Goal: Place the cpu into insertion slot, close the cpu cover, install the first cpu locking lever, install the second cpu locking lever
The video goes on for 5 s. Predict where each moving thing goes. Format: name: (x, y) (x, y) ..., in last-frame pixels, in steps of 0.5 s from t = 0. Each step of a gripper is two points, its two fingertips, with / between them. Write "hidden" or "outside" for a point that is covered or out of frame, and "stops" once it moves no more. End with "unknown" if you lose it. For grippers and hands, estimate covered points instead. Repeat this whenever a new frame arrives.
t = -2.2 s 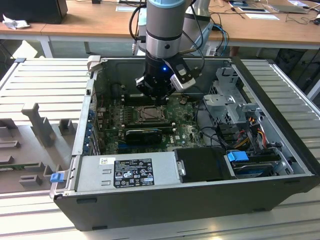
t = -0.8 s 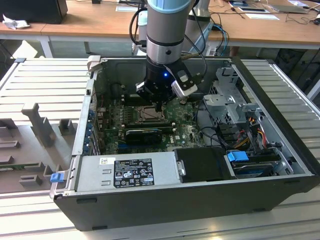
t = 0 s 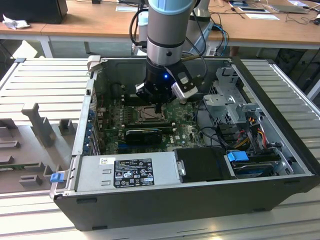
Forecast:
gripper: (158, 112)/(158, 112) (157, 113)/(157, 113) (157, 113)/(157, 113) (157, 114)/(157, 114) (157, 114)/(157, 114) (153, 114)/(153, 114) (152, 114)/(152, 114) (149, 114)/(149, 114) stops

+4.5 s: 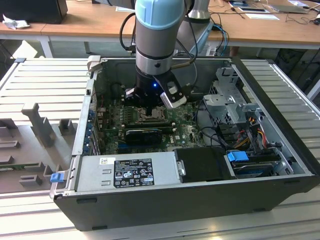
gripper: (149, 114)/(148, 114) (149, 114)/(148, 114) (148, 115)/(148, 115) (147, 116)/(146, 116) (146, 118)/(146, 118) (145, 118)/(145, 118) (144, 119)/(143, 119) (143, 119)/(143, 119) (143, 119)/(143, 119) (142, 120)/(142, 120) (141, 121)/(141, 121)

